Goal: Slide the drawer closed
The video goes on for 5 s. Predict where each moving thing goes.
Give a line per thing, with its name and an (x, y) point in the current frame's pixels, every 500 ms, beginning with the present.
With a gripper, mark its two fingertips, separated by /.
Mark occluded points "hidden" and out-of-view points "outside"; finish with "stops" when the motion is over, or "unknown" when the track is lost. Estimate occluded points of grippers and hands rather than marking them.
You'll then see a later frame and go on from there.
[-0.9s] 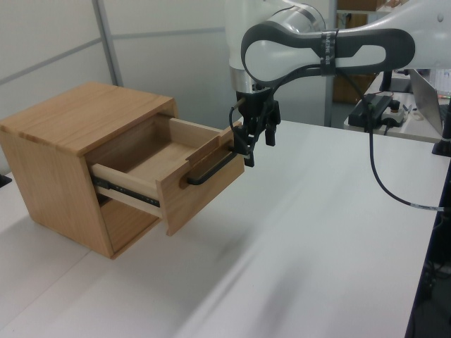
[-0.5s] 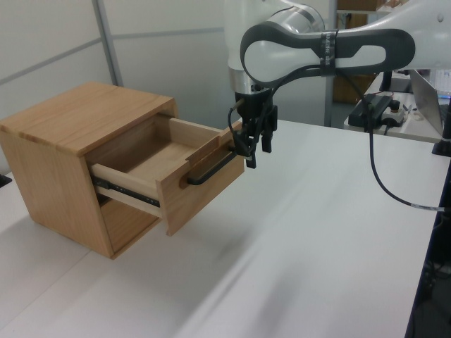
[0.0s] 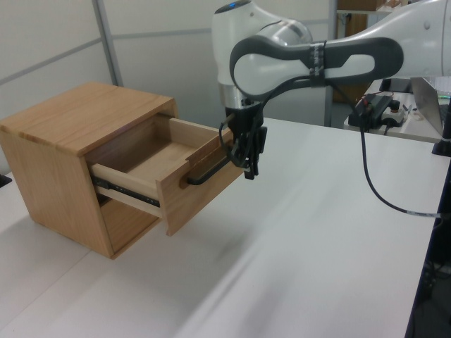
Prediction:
wooden drawer with black handle: (168, 168) (166, 167) (158, 164) (139, 157) (120, 150) (109, 146) stops
gripper: (253, 174)/(249, 178) (233, 189)/(232, 189) (215, 184)/(215, 184) (190, 173)/(190, 173) (165, 172)/(165, 172) (151, 164)/(151, 164) (148, 159)/(147, 159) (161, 164)/(161, 164) (200, 161)/(199, 161) (252, 149)/(248, 154) (276, 143)/(263, 160)

